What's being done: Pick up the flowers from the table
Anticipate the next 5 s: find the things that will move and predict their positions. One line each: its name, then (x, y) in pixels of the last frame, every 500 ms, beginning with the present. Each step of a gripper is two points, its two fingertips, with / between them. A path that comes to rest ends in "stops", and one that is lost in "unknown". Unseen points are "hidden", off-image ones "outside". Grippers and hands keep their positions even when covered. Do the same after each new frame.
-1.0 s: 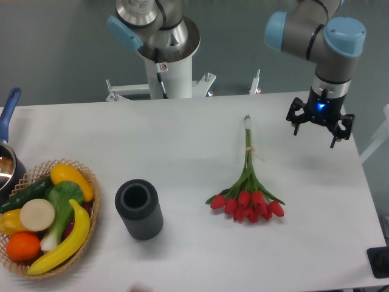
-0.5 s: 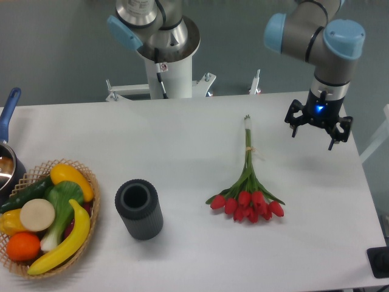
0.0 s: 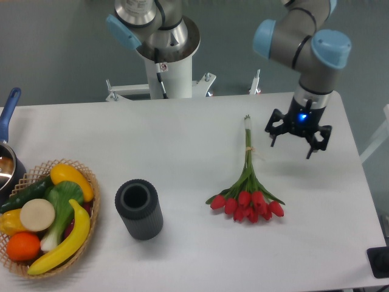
bouquet of red tulips: (247, 185) (247, 185) (247, 185) (247, 185) (243, 184) (238, 185) (241, 182) (243, 174) (231, 161) (219, 151) (218, 150)
gripper: (308, 155)/(275, 144) (279, 159)/(249, 148) (262, 162)/(234, 149) (258, 168)/(231, 154) (250, 169)/(239, 164) (250, 169)/(244, 167) (261, 166)/(254, 163) (270, 163)/(261, 160) (241, 158)/(231, 153) (233, 157)/(223, 152) (231, 156)/(221, 151)

